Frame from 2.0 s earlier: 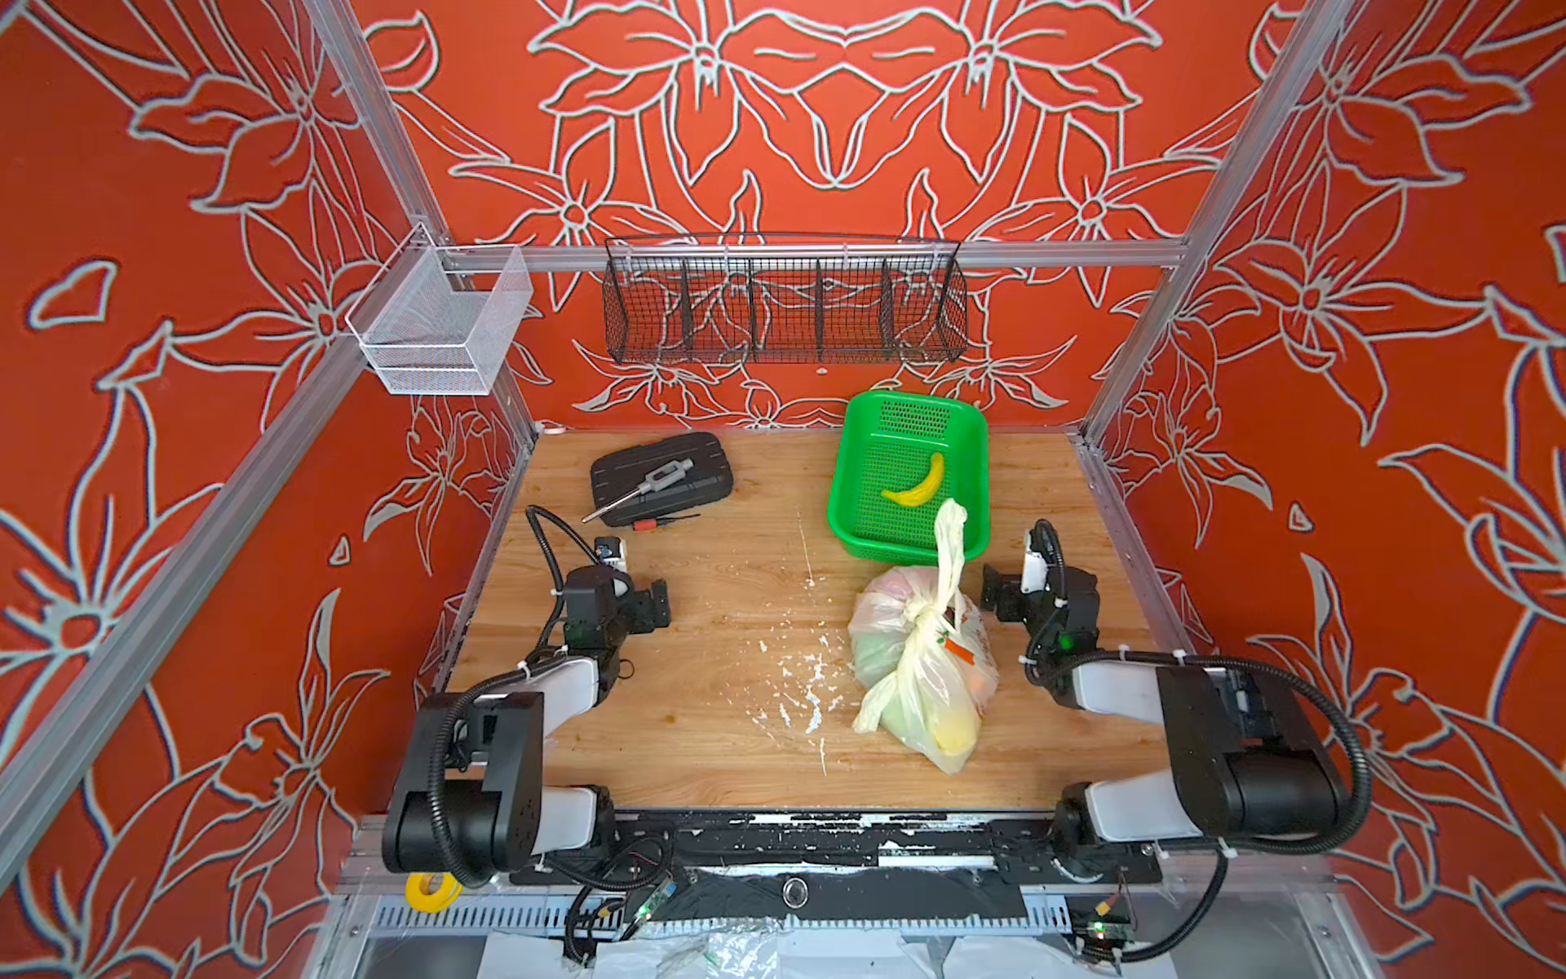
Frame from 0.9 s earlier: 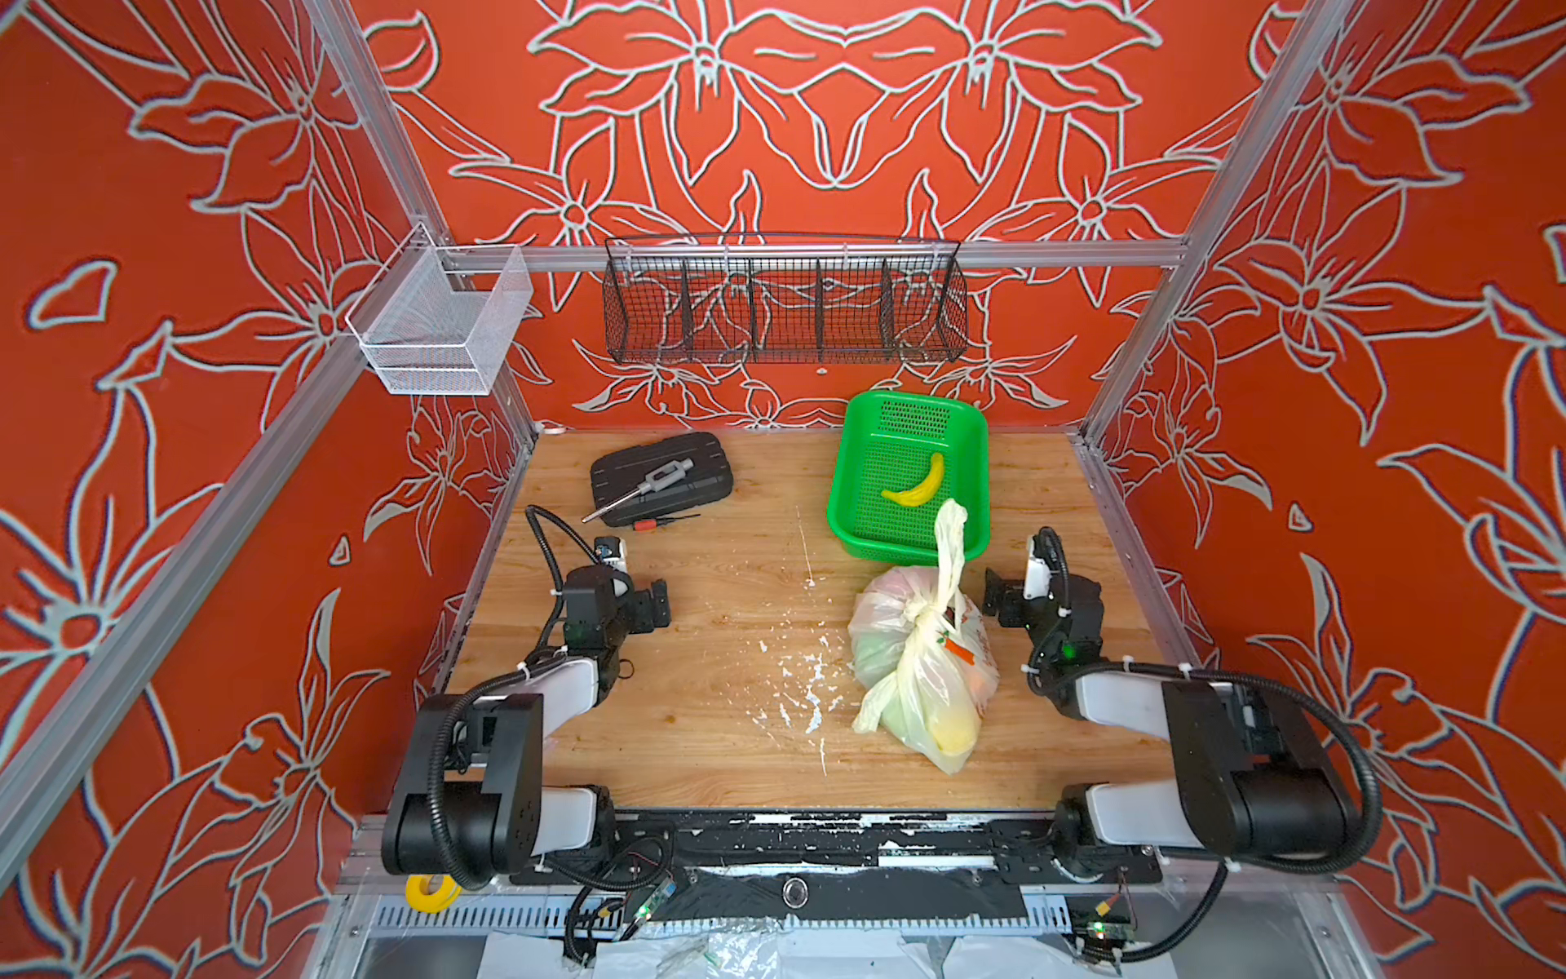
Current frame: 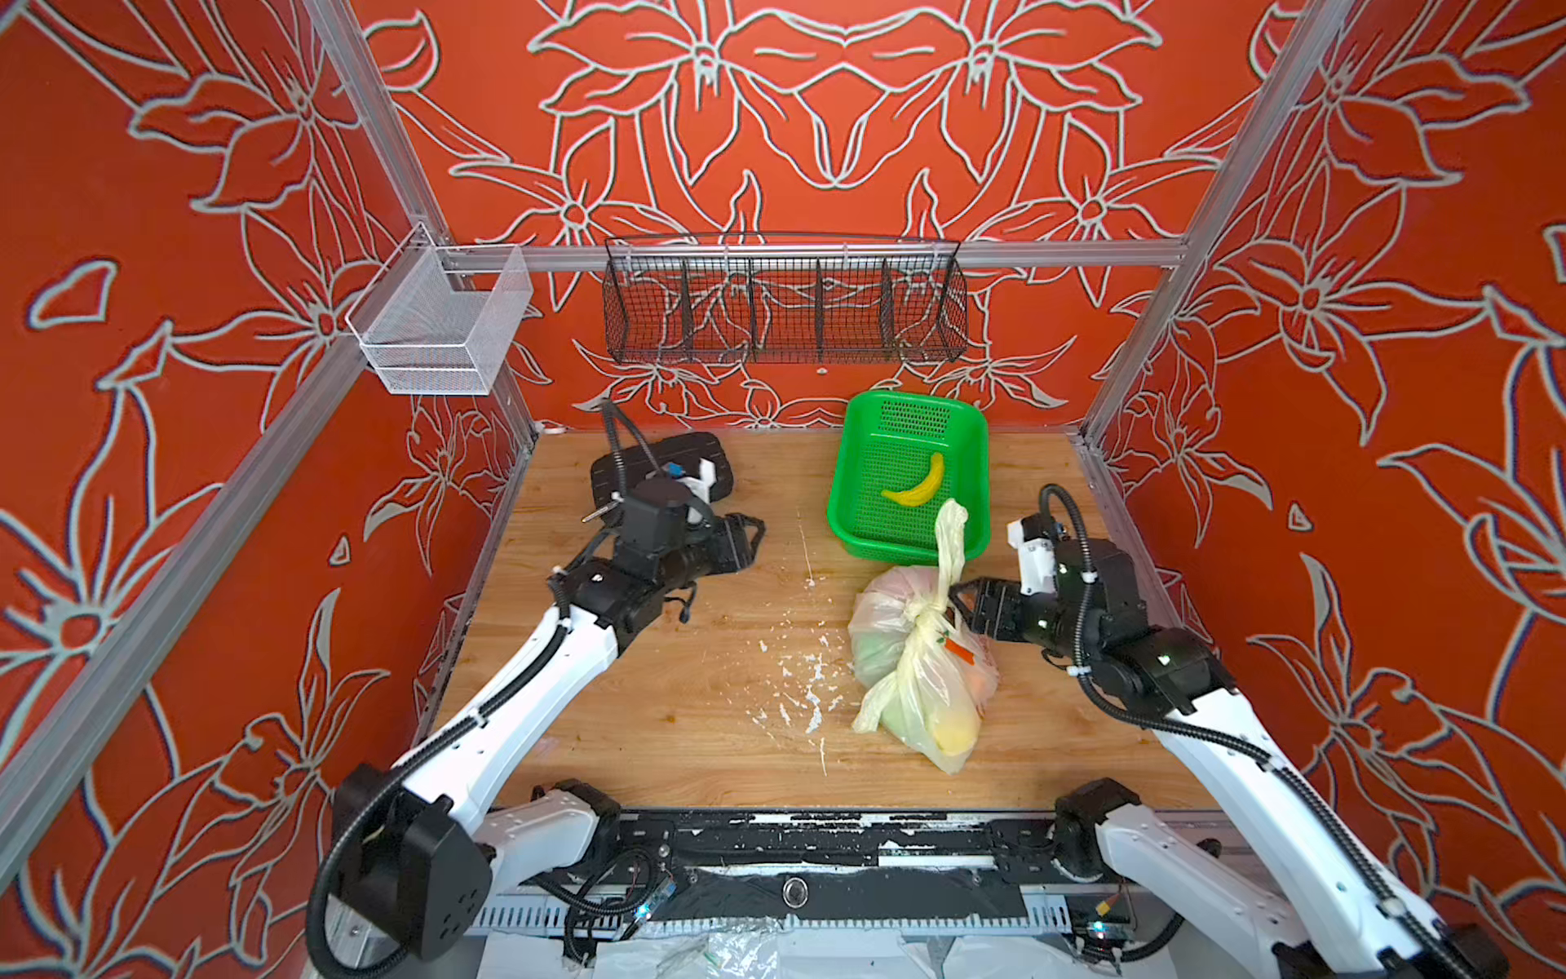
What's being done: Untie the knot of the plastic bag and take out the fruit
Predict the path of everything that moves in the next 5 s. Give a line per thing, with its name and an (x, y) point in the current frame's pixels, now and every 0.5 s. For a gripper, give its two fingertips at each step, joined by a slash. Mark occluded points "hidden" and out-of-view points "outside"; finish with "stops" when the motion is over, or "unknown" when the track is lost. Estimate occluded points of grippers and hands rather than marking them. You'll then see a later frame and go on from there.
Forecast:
left gripper: (761, 521)/(749, 560) (876, 583)/(866, 607) (912, 600)/(901, 617) (924, 600)/(916, 612) (927, 602)/(920, 612) (925, 602)/(920, 612) (870, 580)/(866, 590) (845, 571)/(840, 580) (899, 586)/(898, 618) (926, 600)/(922, 621) (928, 575)/(923, 588)
right gripper: (954, 590)/(967, 627) (940, 636)/(954, 663) (953, 648)/(959, 672) (947, 646)/(959, 671) (926, 623)/(943, 652) (934, 629)/(944, 649) (961, 633)/(965, 651) (982, 634)/(985, 651) (963, 616)/(976, 649) (946, 628)/(958, 653) (956, 633)/(962, 653)

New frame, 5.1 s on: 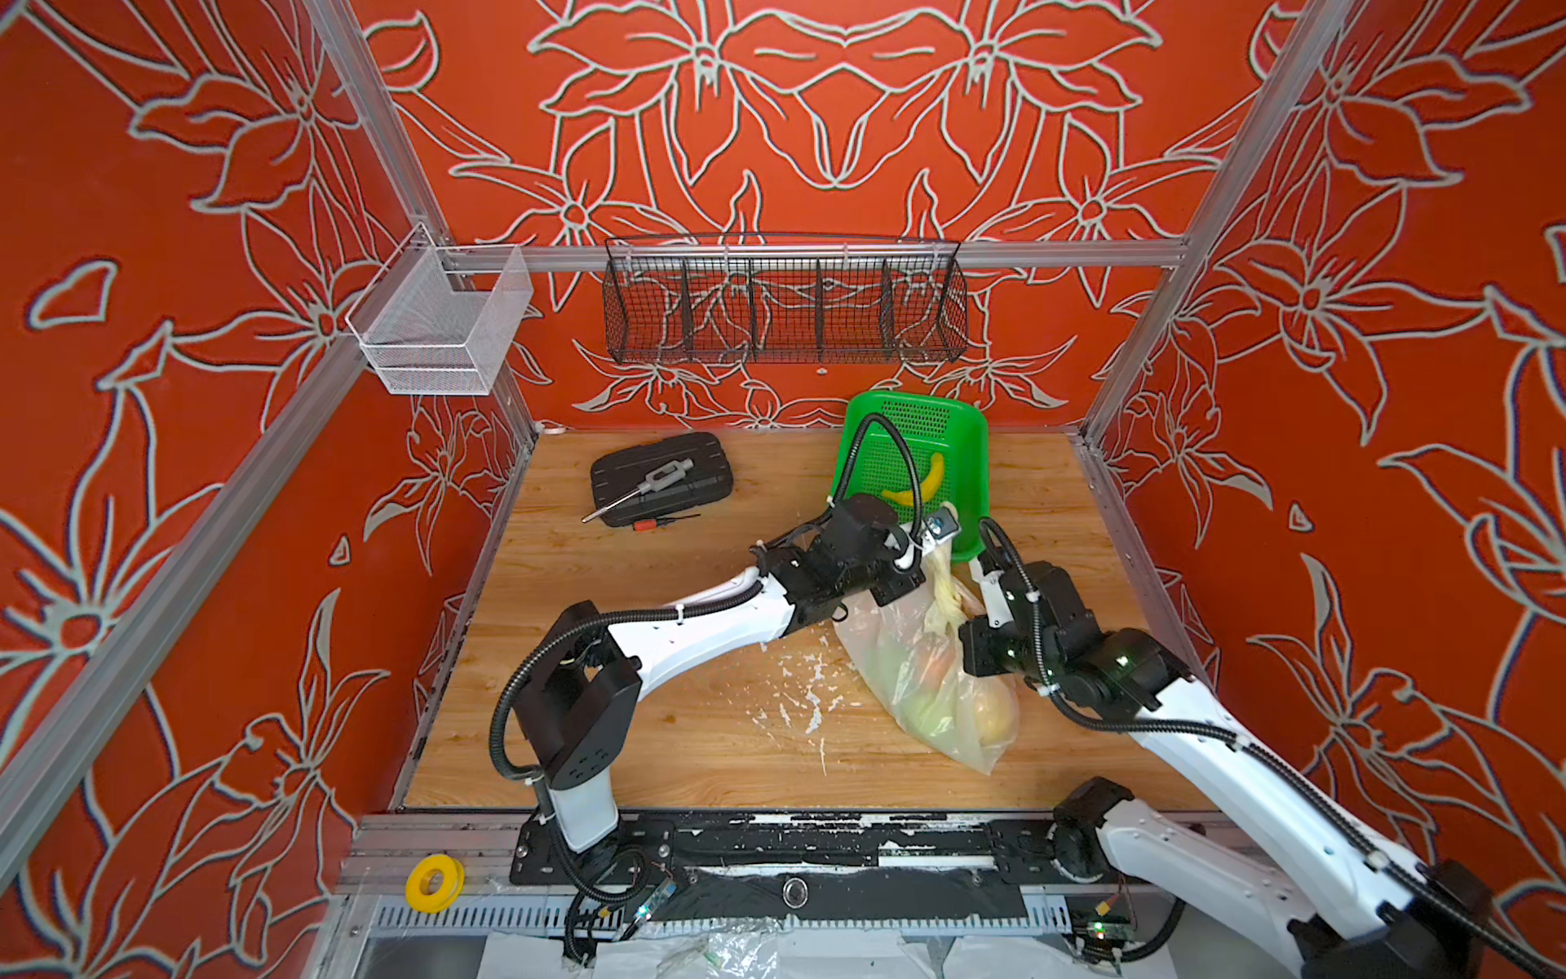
pale yellow plastic bag: (927, 656) (918, 635) (907, 616) (896, 597) (897, 599) (897, 601) (897, 606) (894, 617) (892, 623) (888, 631) (881, 644)
round green fruit: (893, 668) (882, 660) (869, 651) (856, 641) (857, 641) (858, 641) (859, 641) hidden hidden hidden hidden
left gripper: (927, 568)/(923, 580) (899, 549)/(894, 560) (875, 541)/(871, 552) (851, 534)/(847, 543) (865, 539)/(860, 549) (878, 545)/(873, 555) (869, 559)/(864, 568) (826, 585)/(821, 594) (812, 594)/(807, 604) (799, 598)/(791, 614) (778, 600)/(763, 631)
right gripper: (959, 634)/(964, 653) (960, 594)/(966, 616) (958, 548)/(965, 572) (957, 502)/(964, 529) (942, 518)/(950, 539) (927, 534)/(936, 549) (924, 543)/(937, 559) (941, 541)/(959, 566) (939, 541)/(952, 561) (940, 536)/(948, 551) (952, 524)/(962, 541)

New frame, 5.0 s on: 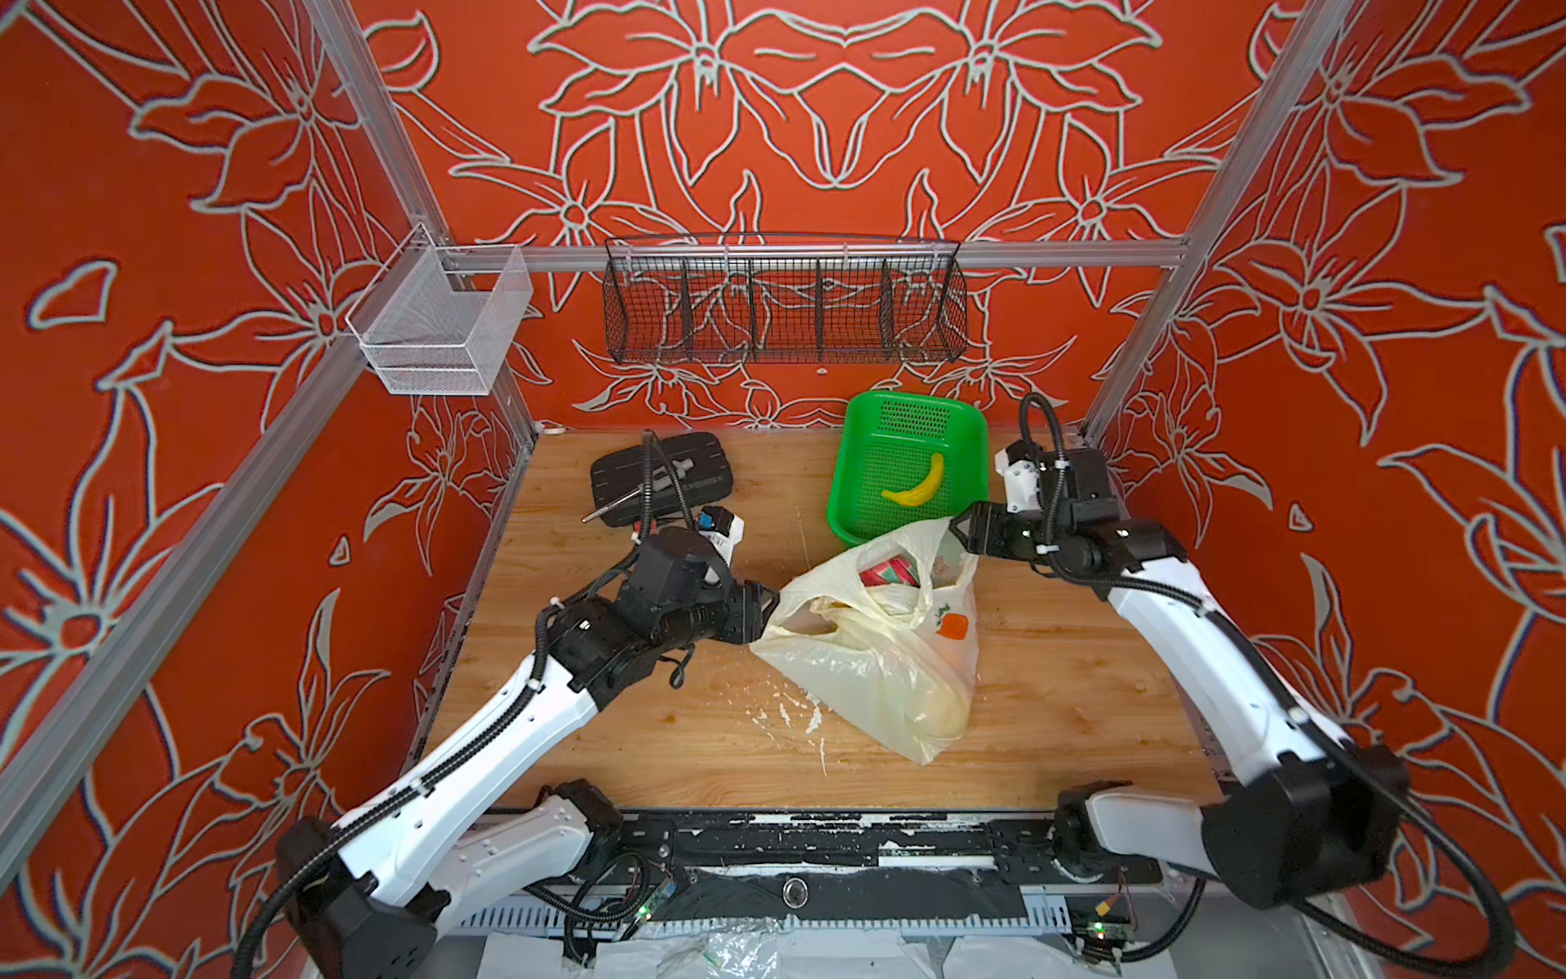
left gripper: (778, 600)/(763, 631) (854, 583)/(859, 622) (886, 603)/(885, 634) (918, 624)/(910, 646) (898, 542)/(891, 557) (864, 486)/(858, 498) (835, 488)/(831, 498) (828, 504)/(822, 520) (833, 543)/(824, 565) (841, 628)/(834, 648) (829, 632)/(821, 650)
right gripper: (952, 524)/(962, 541) (962, 548)/(986, 583) (959, 557)/(984, 590) (957, 565)/(981, 597) (917, 579)/(943, 611) (875, 600)/(897, 623) (878, 683)/(894, 699) (884, 698)/(907, 722) (882, 650)/(906, 683) (890, 617)/(901, 646) (872, 594)/(888, 625)

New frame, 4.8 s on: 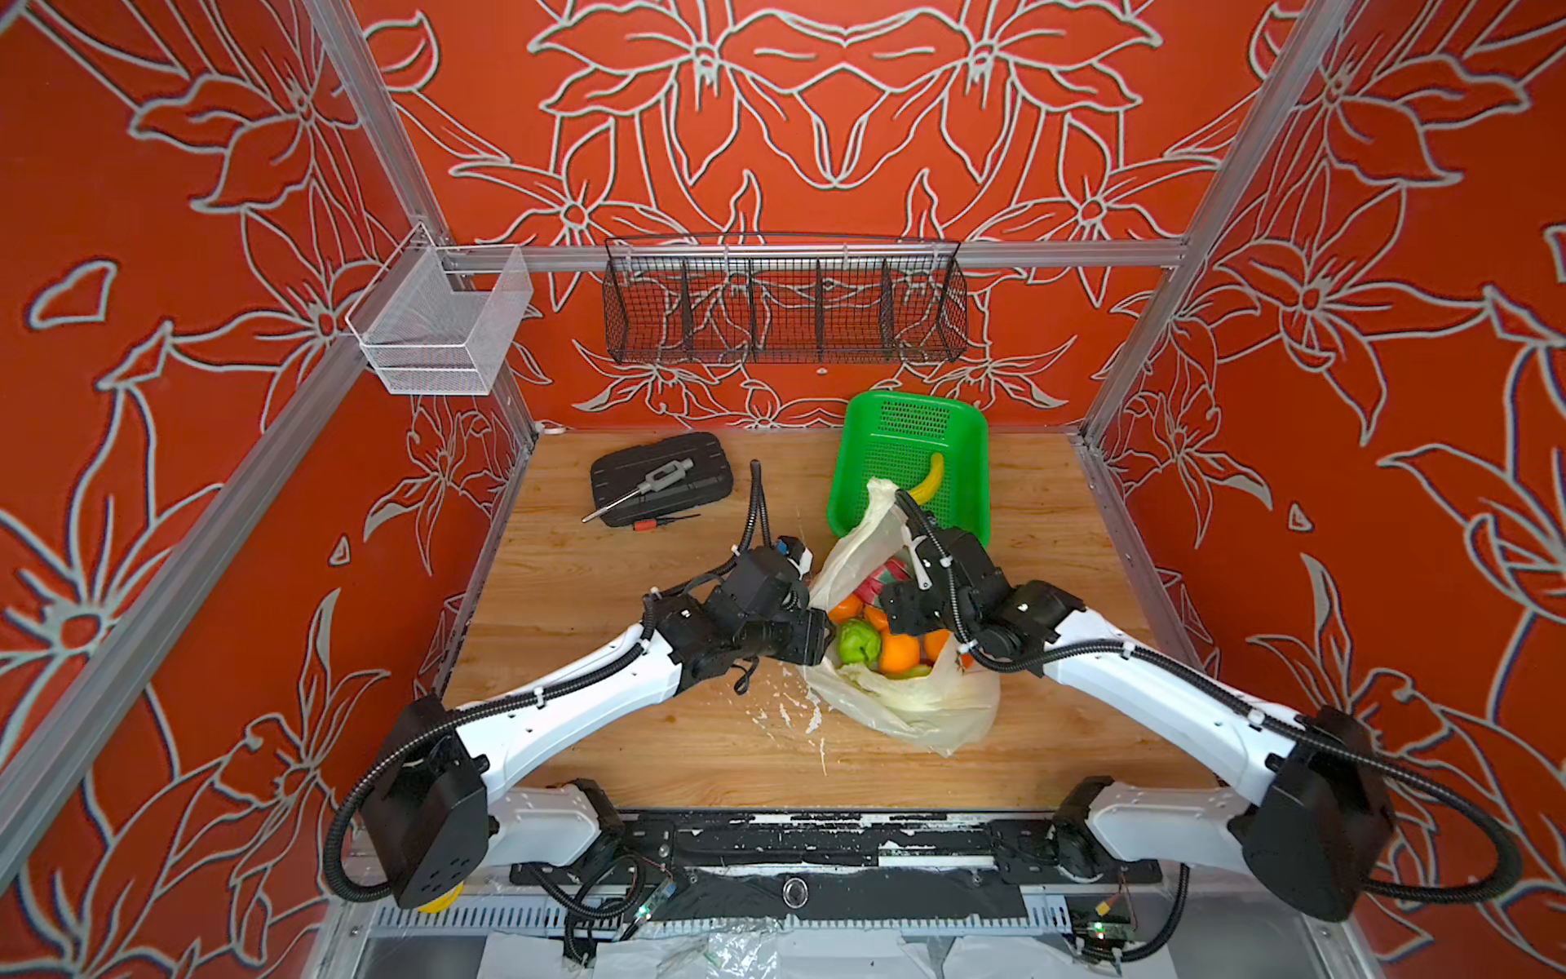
pale yellow plastic bag: (898, 641) (898, 639) (892, 639) (889, 635) (884, 634) (876, 642) (859, 653) stops
pink dragon fruit: (891, 590) (895, 594) (892, 593) (883, 592) (884, 583) (898, 549) (935, 486) (944, 483) (943, 491) stops
left gripper: (834, 634)/(827, 653) (820, 630)/(813, 645) (813, 627)/(806, 642) (808, 619)/(801, 631) (800, 615)/(793, 628) (791, 625)/(784, 637) (766, 645)/(759, 657) (753, 627)/(743, 654) (757, 614)/(745, 650) (772, 618)/(761, 648) (786, 622)/(776, 645)
right gripper: (881, 597)/(896, 629) (858, 589)/(877, 619) (850, 587)/(870, 617) (857, 599)/(878, 627) (864, 602)/(895, 636) (877, 572)/(908, 612) (909, 495)/(922, 532) (922, 477)/(936, 506) (912, 492)/(931, 518) (880, 535)/(903, 563) (849, 579)/(875, 609)

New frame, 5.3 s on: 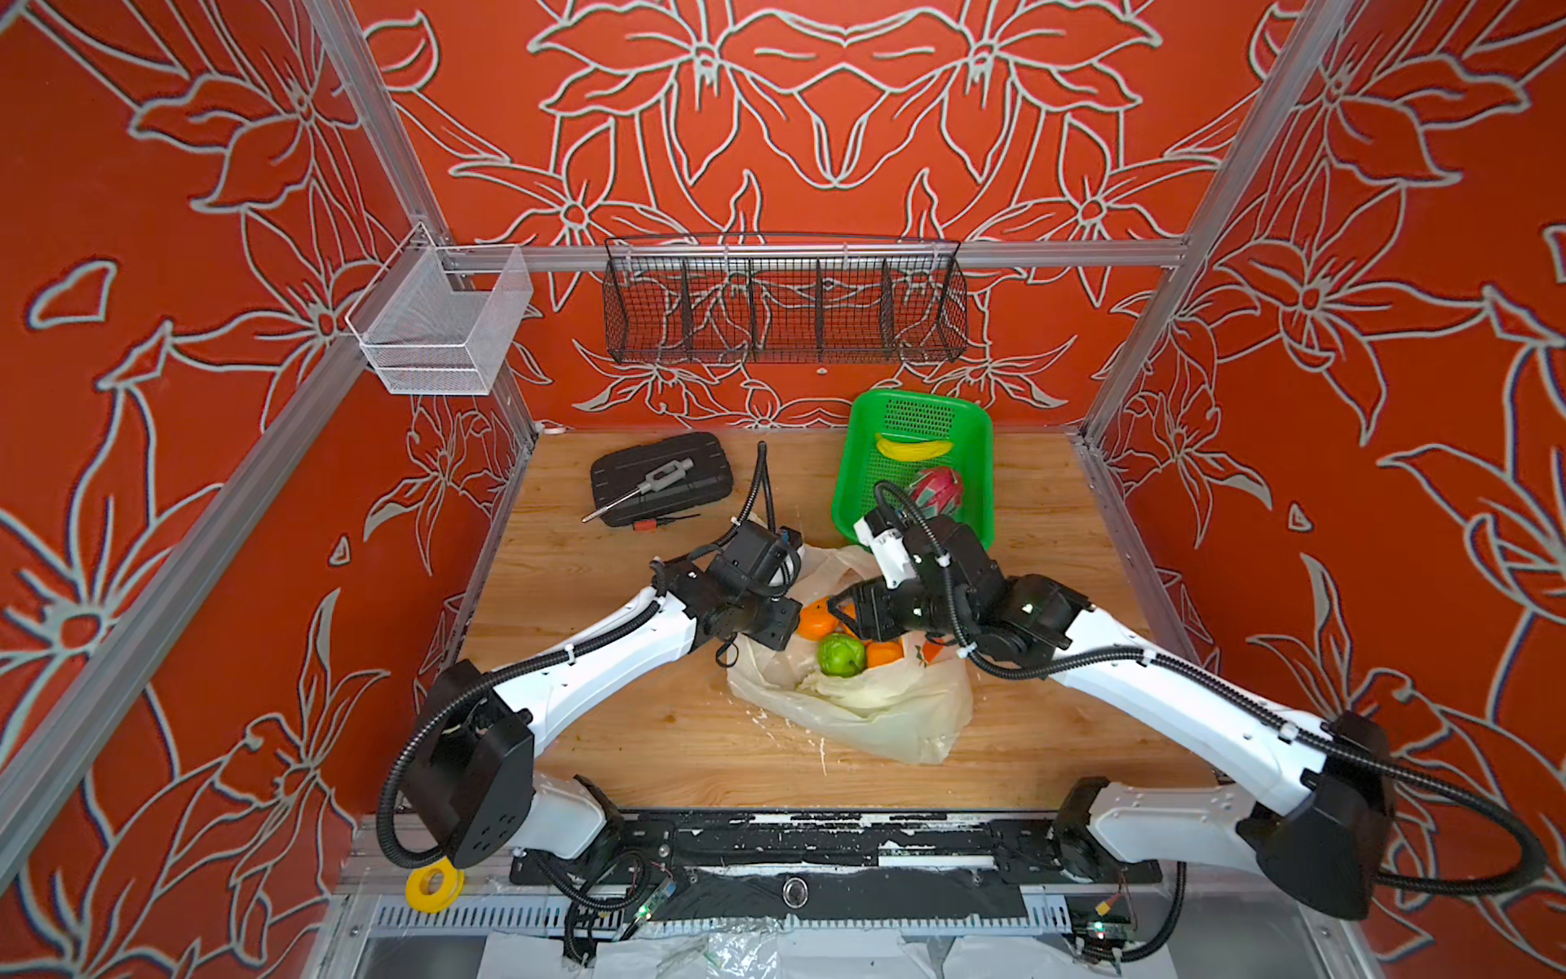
round green fruit: (839, 653) (839, 656) (844, 658) hidden hidden hidden hidden (869, 594) (913, 534) hidden hidden
left gripper: (795, 624)/(786, 644) (795, 624)/(786, 644) (807, 631)/(798, 649) (798, 631)/(786, 651) (779, 646)/(766, 669) (778, 653)/(764, 676) (784, 637)/(769, 665) (797, 617)/(777, 653) (811, 613)/(786, 653) stops
right gripper: (830, 605)/(859, 636) (861, 722)/(878, 742) (869, 734)/(886, 754) (820, 656)/(842, 688) (809, 656)/(830, 689) (808, 657)/(828, 689) (817, 653)/(841, 686) (855, 603)/(880, 639) (894, 515)/(907, 547) (888, 477)/(899, 503) (887, 476)/(900, 505)

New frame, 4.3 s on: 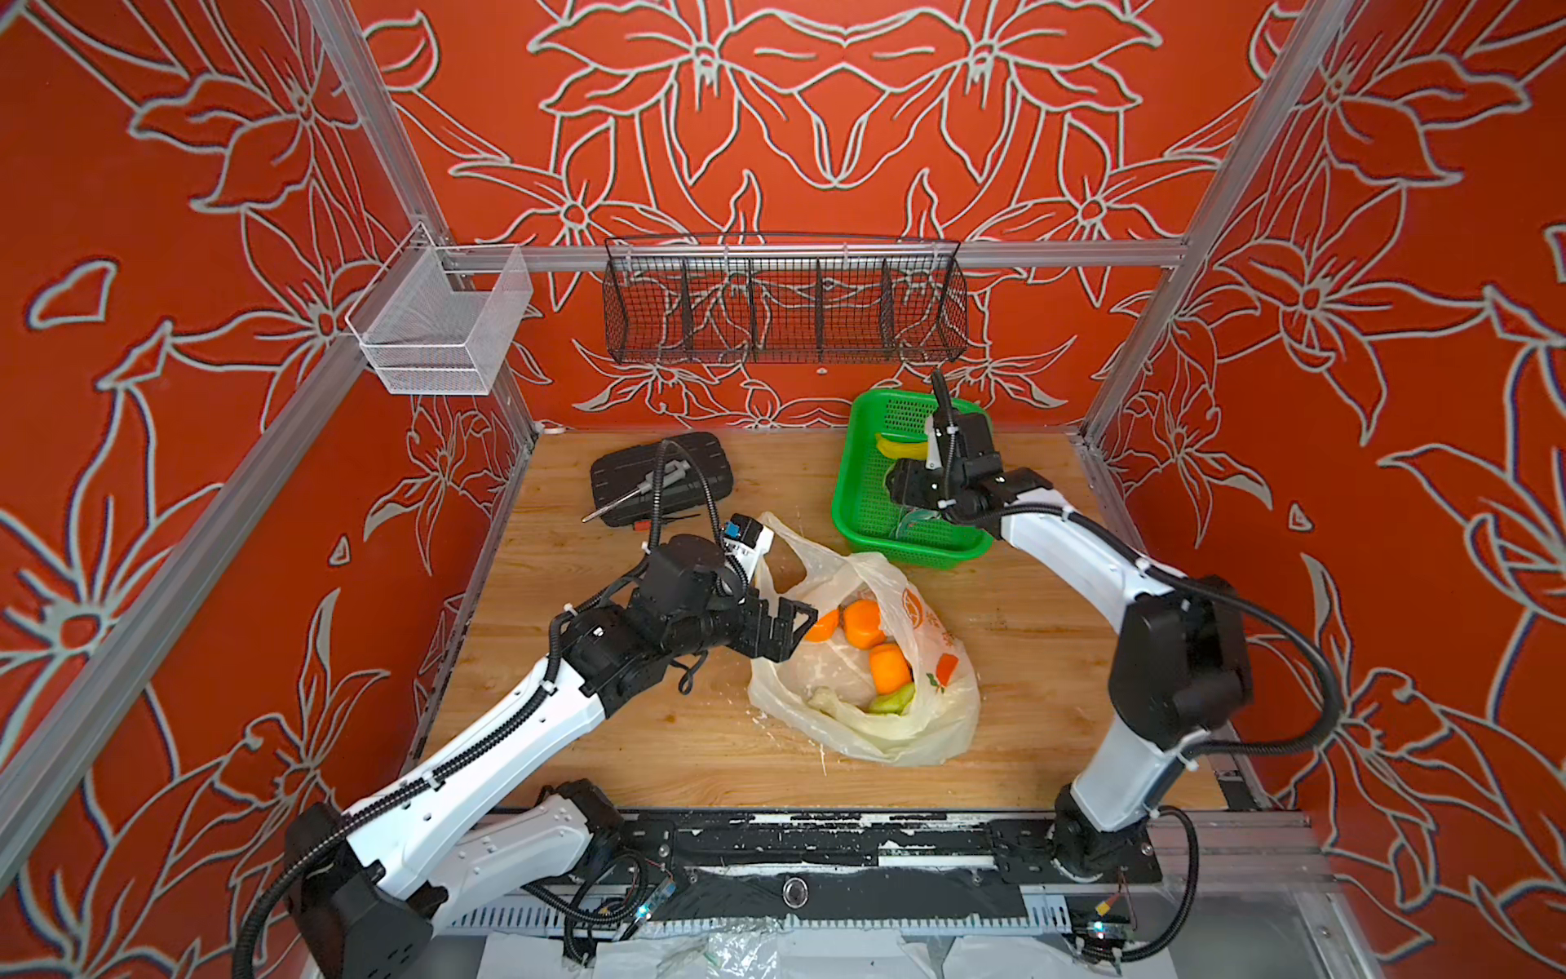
left gripper: (817, 612)/(790, 653) (812, 621)/(789, 658) (807, 631)/(789, 662) (801, 639)/(787, 666) (794, 640)/(780, 666) (782, 636)/(772, 660) (774, 636)/(764, 658) (770, 644)/(761, 665) (769, 644)/(761, 664) (772, 640)/(763, 663) (775, 629)/(763, 657)
right gripper: (888, 477)/(898, 502) (887, 476)/(900, 504) (886, 476)/(902, 507) (875, 503)/(895, 538) (828, 613)/(857, 652) (800, 660)/(826, 692) (797, 641)/(814, 676) (789, 616)/(804, 653) (787, 610)/(801, 645) (789, 605)/(804, 639) (799, 619)/(820, 650)

